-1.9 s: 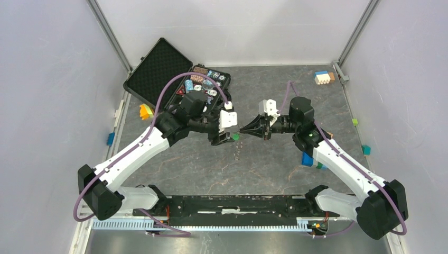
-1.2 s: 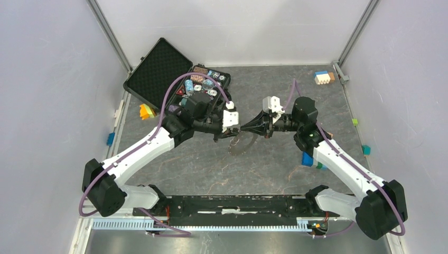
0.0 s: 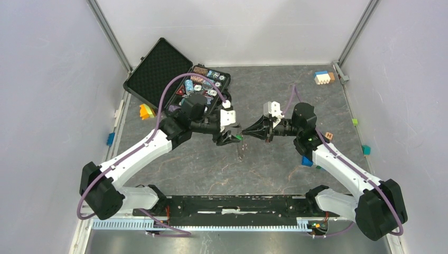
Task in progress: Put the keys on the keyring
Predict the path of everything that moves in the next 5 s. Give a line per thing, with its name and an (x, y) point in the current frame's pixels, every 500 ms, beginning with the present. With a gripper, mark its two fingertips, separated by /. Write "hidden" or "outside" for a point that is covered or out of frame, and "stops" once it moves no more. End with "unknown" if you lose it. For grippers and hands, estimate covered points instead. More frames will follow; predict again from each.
dark metal ring disc with keyrings: (242, 146) (246, 147) (244, 145) (241, 144) (236, 145) (236, 145) (237, 149) (237, 160) (243, 166) stops
key with green tag: (239, 137) (239, 140) (240, 140) (241, 140) (235, 137) (235, 137) (239, 143) (248, 160) (260, 166) (260, 166) hidden
robot's left gripper: (240, 127)/(240, 140) (240, 131)/(241, 135) (242, 134)/(242, 134) (241, 133)/(241, 133) (238, 131)/(238, 131) (239, 133)/(239, 133) (240, 132)/(240, 132) (241, 131)/(241, 131) (235, 137)/(235, 147) (231, 142)/(230, 157) (230, 144)/(229, 159)
robot's right gripper: (242, 132)/(242, 132) (242, 132)/(242, 132) (242, 132)/(242, 132) (243, 132)/(243, 132) (243, 134)/(243, 133) (241, 135)/(241, 131) (240, 135)/(240, 134) (240, 134)/(240, 134) (251, 144)/(251, 134) (269, 178)/(265, 163) (264, 170)/(263, 163)

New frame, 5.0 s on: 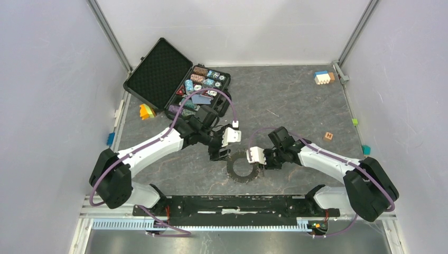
dark metal ring disc with keyrings: (243, 166) (243, 160) (245, 154) (245, 139) (243, 132) (247, 131) (245, 133) (249, 134) (253, 135) stops
robot's left gripper: (230, 144)/(229, 159) (231, 146)/(230, 161) (236, 141)/(235, 156) (242, 120)/(240, 138) (235, 120)/(234, 138) (226, 121)/(226, 139) (223, 124)/(223, 143) (222, 127)/(223, 146) stops
robot's right gripper: (264, 168)/(264, 163) (265, 149)/(265, 149) (265, 141)/(265, 141) (258, 128)/(258, 128) (254, 122)/(254, 122) (258, 122)/(258, 122) (258, 118)/(258, 118) (268, 119)/(268, 119) (277, 123)/(277, 123) (280, 126)/(283, 119) (270, 128)/(274, 119)

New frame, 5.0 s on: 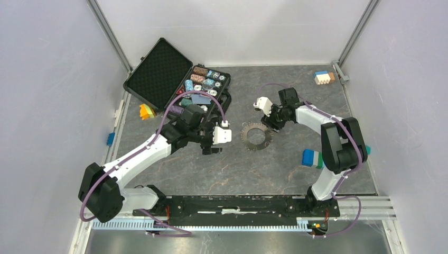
dark metal ring disc with keyrings: (256, 136) (256, 136) (256, 135) (256, 135) (256, 135) (258, 134) (261, 131) stops
key with green tag: hidden (267, 123) (267, 123) (267, 123) (267, 123) hidden (283, 119) stops
robot's right gripper: (269, 129)/(273, 120) (269, 124)/(272, 117) (269, 120)/(273, 113) (266, 120)/(270, 113) (267, 123)/(270, 116) (269, 123)/(273, 115) (272, 120)/(277, 113) (274, 117)/(281, 109) (270, 112)/(277, 104) (272, 116)/(278, 108) (273, 116)/(279, 108)

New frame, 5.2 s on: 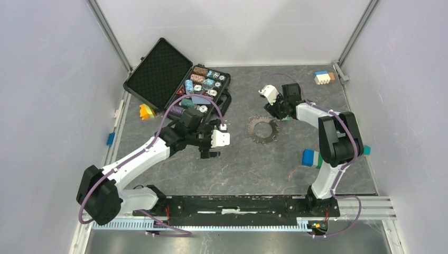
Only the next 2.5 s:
robot's left gripper: (220, 133)/(220, 153) (220, 133)/(220, 153) (220, 133)/(220, 153) (218, 130)/(219, 150) (192, 111)/(206, 126) (166, 102)/(186, 109)
robot's right gripper: (274, 116)/(280, 108) (275, 116)/(281, 108) (276, 114)/(282, 107) (274, 106)/(283, 98) (282, 103)/(299, 91) (285, 115)/(304, 102)

